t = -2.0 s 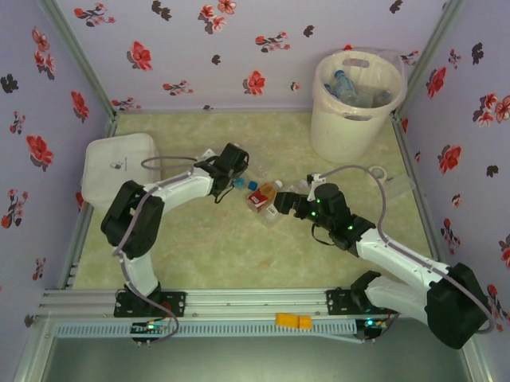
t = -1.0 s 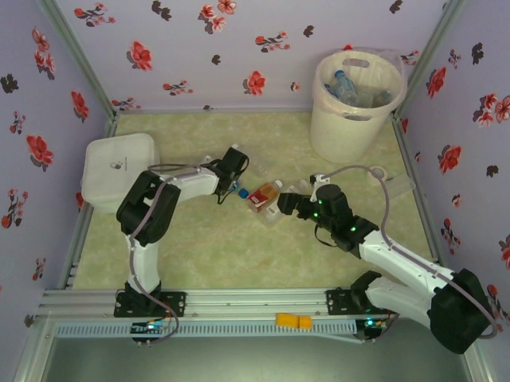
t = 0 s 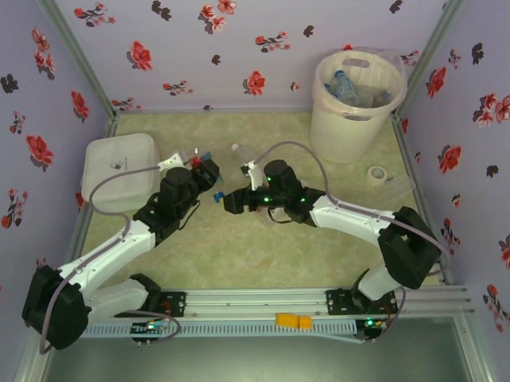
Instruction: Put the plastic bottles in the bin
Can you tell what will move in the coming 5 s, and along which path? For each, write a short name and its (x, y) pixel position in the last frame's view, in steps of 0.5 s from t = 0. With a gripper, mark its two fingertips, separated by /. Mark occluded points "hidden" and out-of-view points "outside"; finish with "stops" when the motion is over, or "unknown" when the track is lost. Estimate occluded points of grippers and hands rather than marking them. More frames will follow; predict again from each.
blue-capped bottle with red and blue label: (204, 169) (210, 172) (216, 173) (258, 142) (333, 77) (351, 68) (339, 81) stops
robot's left gripper: (204, 168)/(213, 160) (210, 173)/(218, 166) (206, 177)/(221, 161) (164, 179)/(179, 162) (176, 196)/(195, 181) (193, 195)/(214, 184) (199, 191)/(221, 181) (228, 181)/(252, 181) (247, 186)/(267, 195) (249, 192)/(266, 202) (252, 193)/(263, 200)
robot's right gripper: (221, 198)/(233, 190) (215, 200)/(222, 196) (219, 196)/(224, 193) (258, 165)/(265, 162) (335, 87)/(344, 88) (348, 85)/(360, 87) (348, 76)/(381, 84) (316, 147)/(344, 154) (304, 180)/(326, 190) (298, 177)/(318, 187) (298, 175)/(318, 185)

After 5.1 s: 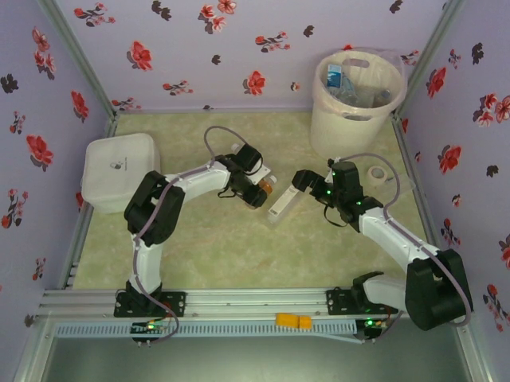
bottle with orange and red label: (261, 192) (253, 174) (249, 176) (252, 175) (257, 175) (311, 114) (359, 83) (373, 92) (378, 101) stops
robot's left gripper: (252, 193)/(263, 199) (245, 179)/(256, 185) (246, 179)/(257, 184) (251, 179)/(263, 184) (244, 179)/(265, 189) (204, 181)/(230, 182) (198, 195)/(222, 191) (199, 194)/(222, 189) (189, 190)/(212, 183) (180, 196)/(201, 185) (175, 198)/(195, 185)
robot's right gripper: (298, 175)/(318, 185) (280, 166)/(298, 174) (257, 161)/(271, 164) (252, 168)/(264, 170) (257, 169)/(268, 170) (294, 114)/(310, 113) (369, 61)/(388, 65) (361, 74)/(393, 80) (338, 83)/(371, 90) (277, 173)/(306, 175) (272, 194)/(297, 202)

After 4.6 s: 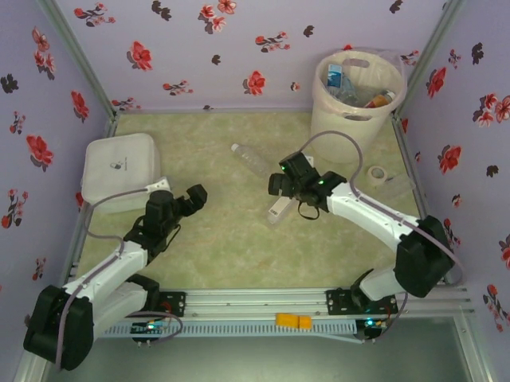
tall bottle with white label: (285, 202) (285, 202) (287, 203) (289, 187) (328, 123) (366, 65) (365, 77) (367, 87) stops
robot's left gripper: (179, 197)/(200, 185) (175, 198)/(195, 184) (176, 197)/(195, 183) (178, 198)/(196, 184) (194, 185)/(209, 171) (209, 187)/(226, 174) (208, 193)/(227, 182) (213, 183)/(233, 173) (229, 171)/(251, 159) (244, 161)/(267, 148) (244, 170)/(266, 157)
robot's right gripper: (277, 181)/(306, 184) (272, 198)/(296, 207) (274, 199)/(287, 205) (278, 191)/(291, 194) (324, 126)/(338, 130) (363, 55)/(376, 62) (357, 69)/(372, 79) (367, 61)/(394, 77) (327, 122)/(352, 131) (312, 169)/(335, 176) (317, 166)/(341, 174)

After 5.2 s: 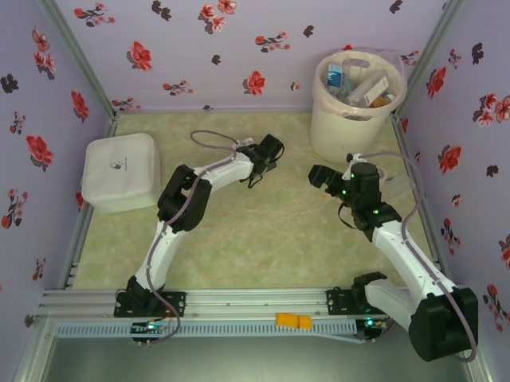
clear unlabelled bottle with white cap: (251, 160) (254, 160) (257, 160) (259, 159) (262, 158) (260, 161) (277, 131) (331, 68) (357, 73) (353, 70) (351, 68)
robot's left gripper: (246, 170)/(265, 159) (247, 169)/(260, 165) (246, 156)/(261, 156) (251, 161)/(264, 164) (257, 169)/(270, 173) (255, 170)/(271, 177) (230, 169)/(254, 174) (201, 175)/(223, 169) (195, 177)/(218, 170) (183, 177)/(207, 169) (157, 176)/(182, 165)
robot's right gripper: (317, 166)/(341, 175) (314, 170)/(338, 178) (314, 162)/(337, 170) (296, 139)/(311, 144) (263, 152)/(277, 155) (259, 151)/(266, 153) (276, 116)/(286, 119) (335, 49)/(347, 56) (361, 51)/(374, 59) (363, 54)/(387, 70) (373, 49)/(402, 62)

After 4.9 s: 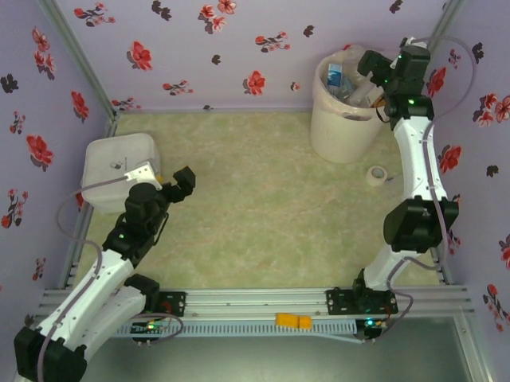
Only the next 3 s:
robot's left gripper: (160, 176)/(184, 165) (153, 179)/(178, 167) (127, 191)/(154, 175) (117, 194)/(144, 178) (127, 185)/(155, 175) (131, 179)/(160, 173) (132, 176)/(160, 170)
robot's right gripper: (373, 54)/(403, 67) (344, 51)/(369, 62) (300, 125)/(328, 123) (329, 181)/(359, 181) (349, 178)/(377, 183) (347, 171)/(374, 176) (348, 171)/(375, 177)

